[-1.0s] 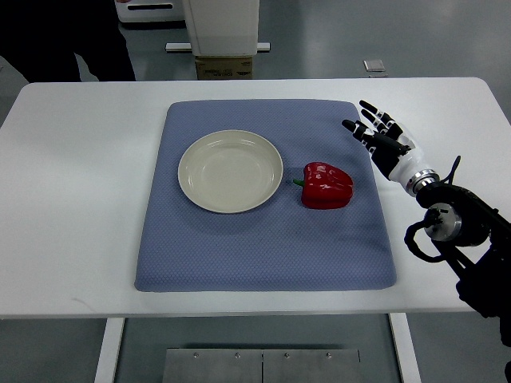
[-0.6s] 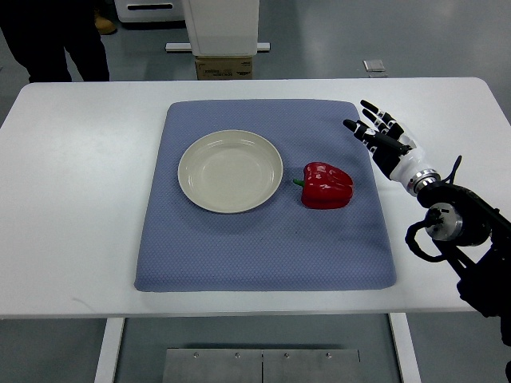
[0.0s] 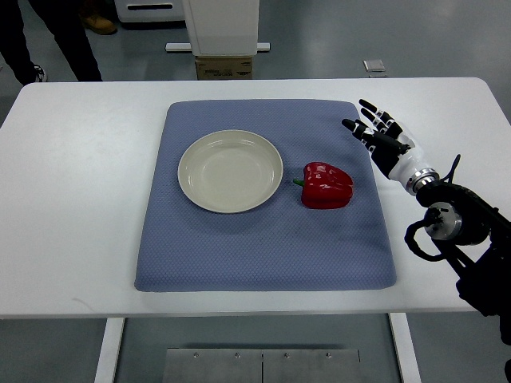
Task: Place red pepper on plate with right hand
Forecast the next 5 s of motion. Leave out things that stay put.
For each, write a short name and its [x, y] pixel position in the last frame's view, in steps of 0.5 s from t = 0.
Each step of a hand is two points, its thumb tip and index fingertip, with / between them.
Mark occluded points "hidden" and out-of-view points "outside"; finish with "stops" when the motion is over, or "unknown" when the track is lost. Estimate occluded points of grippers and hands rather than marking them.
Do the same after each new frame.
five-fingered robot hand: [343, 121]/[360, 101] [346, 108]/[365, 87] [351, 105]/[370, 85] [348, 100]/[363, 75] [339, 104]/[352, 73] [329, 114]/[339, 77] [326, 119]/[334, 79] [329, 126]/[333, 81] [325, 167]/[312, 113] [326, 194]/[306, 146] [330, 203]/[310, 160]

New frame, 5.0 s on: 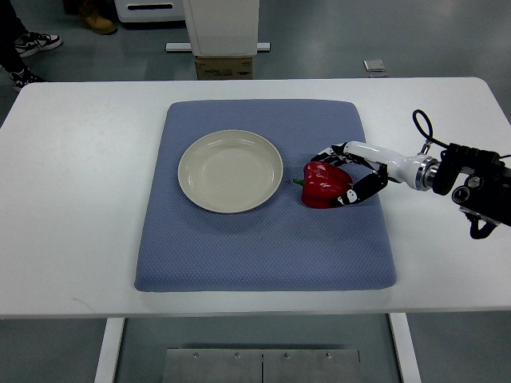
red bell pepper: [326, 185] [323, 186] [319, 183] [310, 166] [286, 155] [252, 155] [217, 164] [213, 171] [220, 166] [224, 171] [224, 171]
five-fingered robot hand: [330, 203]/[311, 160] [330, 202]/[310, 162] [329, 196]/[309, 159] [321, 176]/[304, 142] [299, 159]/[286, 124] [265, 153]/[253, 119] [227, 158]/[220, 125] [225, 165]/[221, 133] [234, 167]/[230, 126] [250, 169]/[247, 123] [289, 148]/[292, 105]

